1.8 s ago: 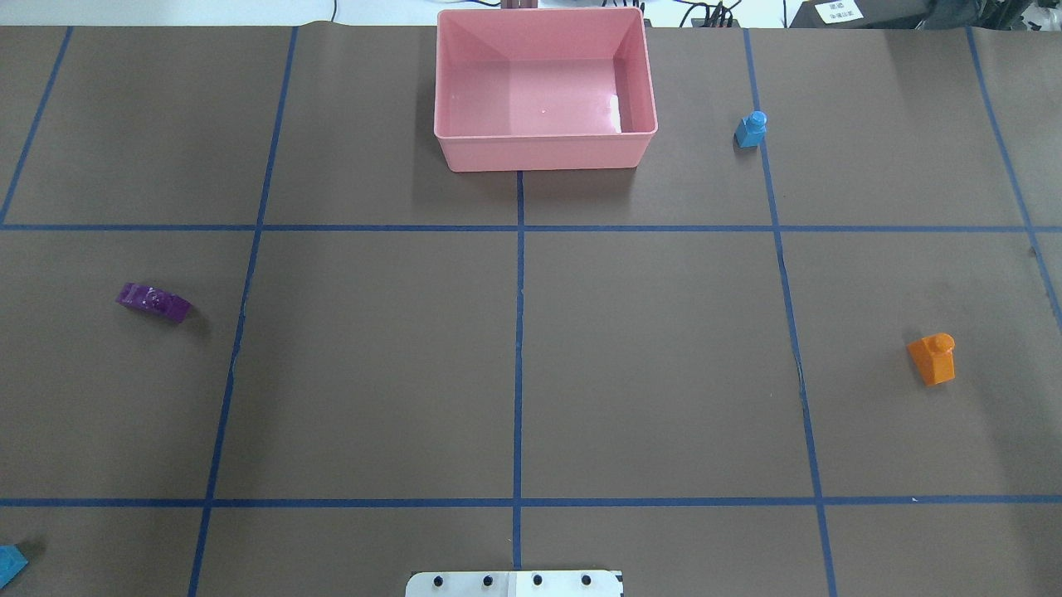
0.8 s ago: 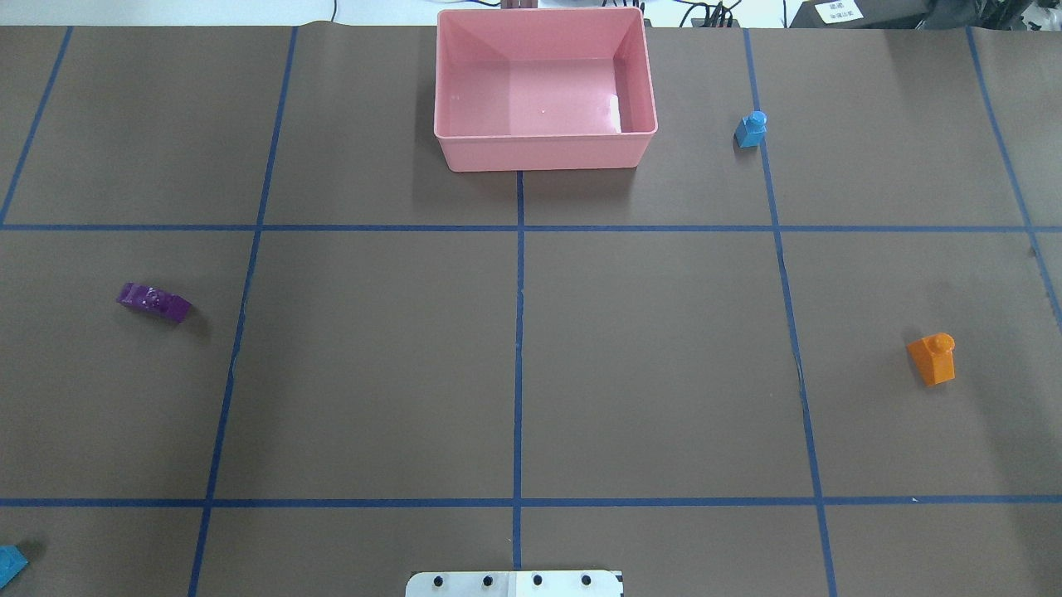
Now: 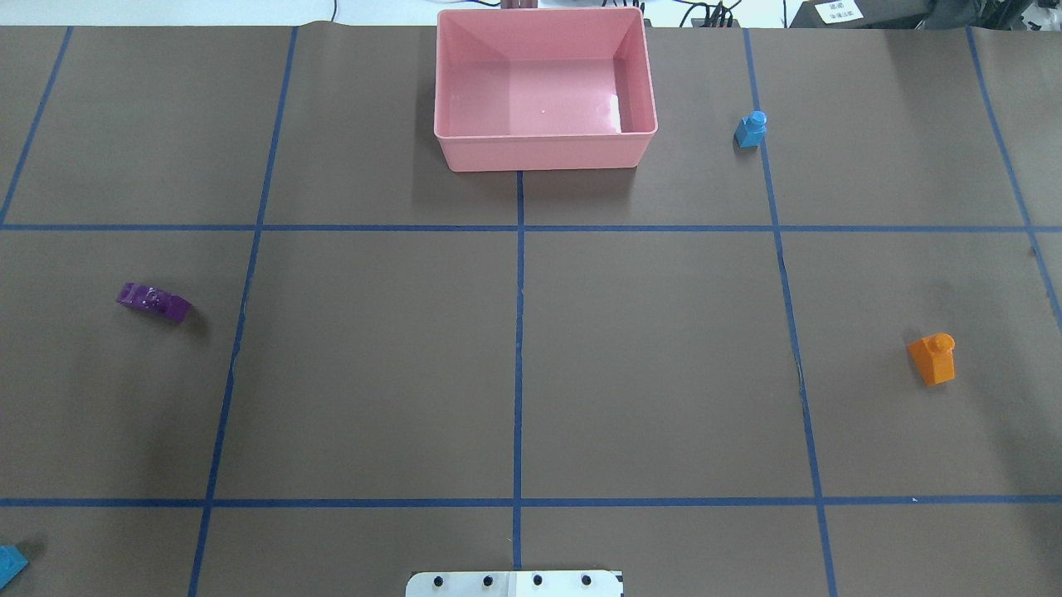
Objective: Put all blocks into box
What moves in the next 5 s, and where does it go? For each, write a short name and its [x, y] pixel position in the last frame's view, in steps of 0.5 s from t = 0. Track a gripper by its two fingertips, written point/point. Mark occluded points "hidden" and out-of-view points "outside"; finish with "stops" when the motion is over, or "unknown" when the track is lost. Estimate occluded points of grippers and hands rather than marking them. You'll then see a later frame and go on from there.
orange block: [933, 358] [933, 358] [933, 358] [933, 358] [933, 358] [933, 358] [929, 353] [894, 303] [820, 220] [689, 113] [614, 68]
robot's right gripper: outside [970, 232]/[1026, 215] [941, 307]/[1005, 299] [906, 337]/[969, 329] [898, 346]/[952, 337] [910, 352]/[958, 342] [915, 354]/[951, 345] [893, 315]/[915, 310] [789, 191]/[812, 190] [657, 89]/[680, 90] [599, 55]/[621, 57]

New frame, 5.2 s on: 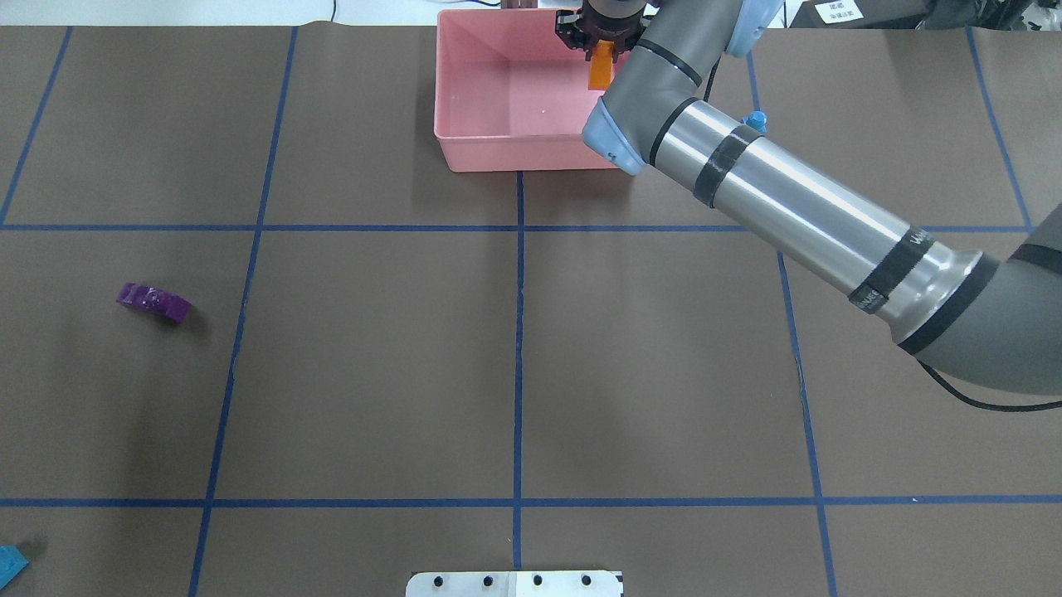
orange block: [601, 65] [584, 106] stops
purple block: [154, 302] [154, 302] [154, 302] [154, 302] [154, 302] [154, 302] [156, 300] [161, 295] [170, 286] [200, 249] [259, 181]
robot's left gripper: outside outside outside outside/[23, 254] [79, 245]/[90, 302] [116, 270]/[122, 326] [138, 269]/[143, 323] [149, 277]/[152, 312] [159, 280]/[165, 298] [191, 243]/[205, 252] [281, 136]/[300, 129]
robot's right gripper: [592, 55]/[613, 56] [572, 57]/[619, 60] [554, 47]/[616, 51] [645, 74]/[715, 72] [786, 117]/[862, 105] [841, 132]/[918, 117] [854, 136]/[931, 121] stops

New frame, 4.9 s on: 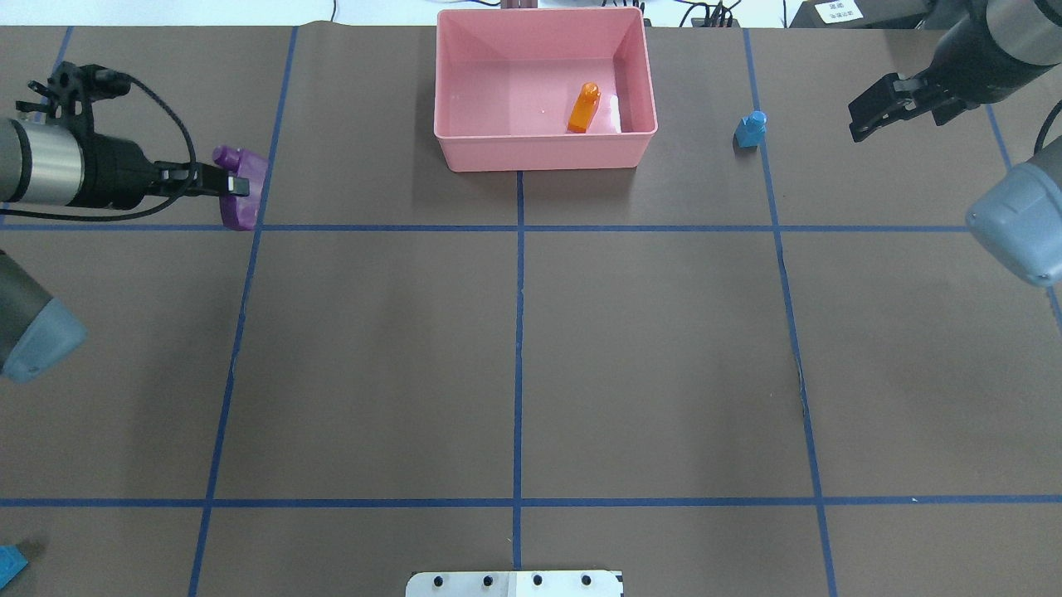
purple block: [241, 186] [375, 149] [506, 113] [491, 113] [477, 114] stops
small blue block: [750, 129] [750, 129] [750, 129] [750, 129] [750, 129] [750, 129] [750, 129] [750, 129] [750, 129] [750, 129] [744, 93]
robot's left gripper: [265, 151]/[283, 145] [413, 91]/[433, 81] [488, 101]/[508, 92] [490, 82]/[510, 73] [466, 85]/[486, 75] [455, 109]/[505, 93] [404, 133]/[462, 131] [391, 139]/[449, 138] [392, 139]/[450, 138] [393, 140]/[452, 139] [382, 142]/[441, 144]
robot's right gripper: [857, 135]/[933, 119] [858, 140]/[933, 124] [844, 135]/[912, 120] [827, 121]/[891, 106] [824, 120]/[889, 106] [814, 117]/[876, 103] [769, 105]/[827, 95] [726, 110]/[779, 104] [726, 128]/[778, 121] [741, 132]/[766, 128] [732, 83]/[752, 82]

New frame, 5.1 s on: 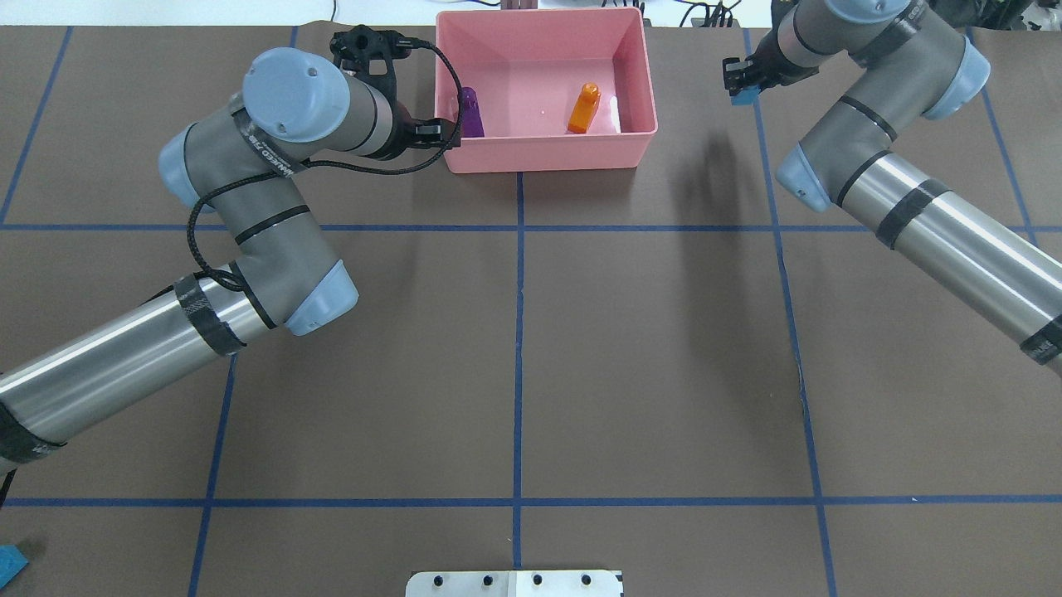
small blue block: [743, 88] [655, 39] [606, 73] [615, 126] stops
long blue block: [5, 567] [5, 567] [5, 567] [5, 567] [5, 567] [5, 567] [5, 567] [5, 567] [5, 568] [9, 579] [13, 589]
robot's left gripper: [372, 142]/[431, 146] [267, 144]/[327, 163] [253, 146]/[313, 166] [253, 148]/[313, 167] [195, 181]/[256, 201] [116, 252]/[179, 274] [63, 368]/[122, 397] outside/[35, 518] outside outside outside
robot's right gripper: [726, 72]/[747, 72] [653, 27]/[674, 33] [604, 46]/[629, 54] [601, 53]/[663, 62] [657, 61]/[724, 62] [761, 96]/[831, 92] [850, 118]/[922, 112] [913, 140]/[987, 135] [930, 148]/[1004, 142] stops

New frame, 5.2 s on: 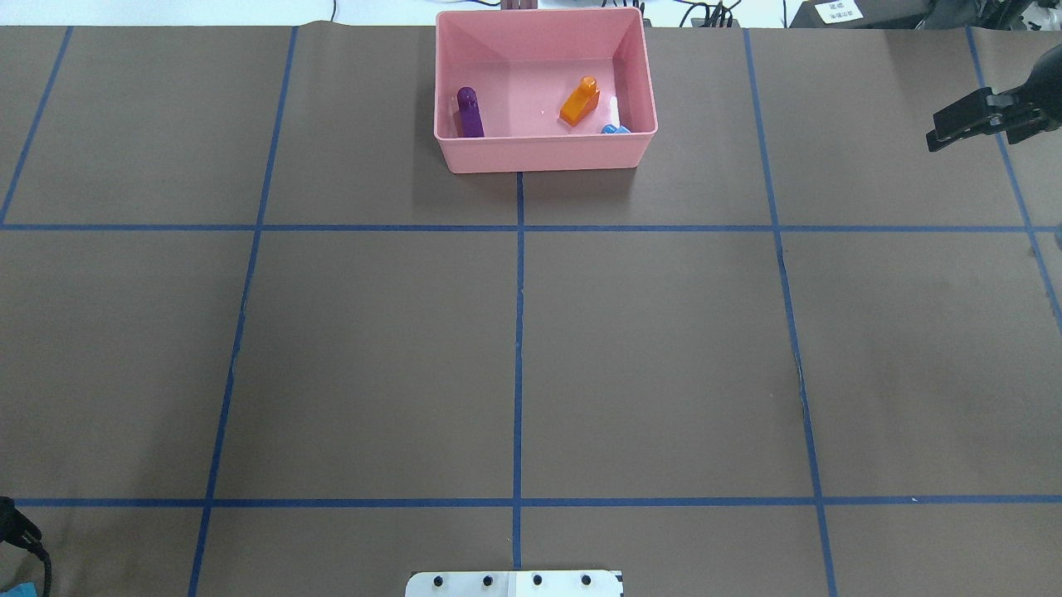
long blue block: [15, 594] [18, 584] [99, 473] [192, 347] [297, 233] [404, 135] [461, 71] [479, 74] [480, 88] [498, 101] [516, 115]
robot's left gripper: outside outside [96, 478]/[117, 488] [172, 332]/[193, 338] [281, 208]/[302, 207] [395, 121]/[417, 116] [446, 54]/[469, 47] [466, 50]/[488, 46] [465, 68]/[487, 65] [483, 81]/[506, 79] [495, 96]/[523, 94]

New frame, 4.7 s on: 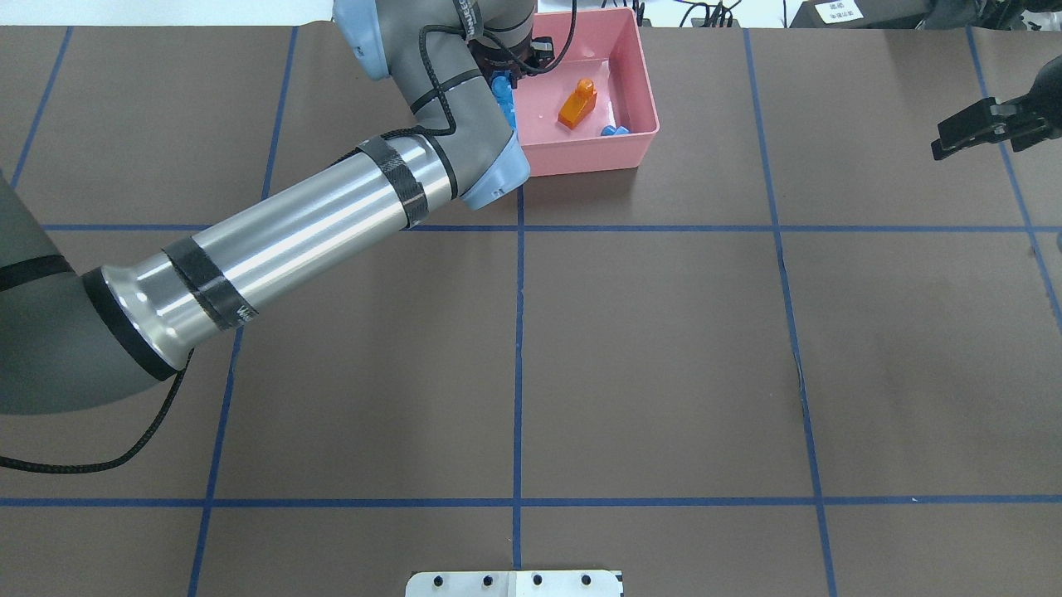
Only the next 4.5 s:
long blue block: [504, 104] [521, 119] stops
robot's left gripper: [489, 86]/[511, 84] [489, 97]/[530, 94] [483, 94]/[544, 93] [438, 101]/[502, 109] [292, 103]/[355, 127] [163, 120]/[220, 155] [139, 128]/[194, 165] [144, 123]/[199, 161] [146, 121]/[202, 159] [150, 118]/[206, 156]
robot's right gripper: [938, 152]/[1012, 144] [938, 153]/[1012, 145] [946, 159]/[1020, 151] [1041, 177]/outside outside outside outside outside outside outside

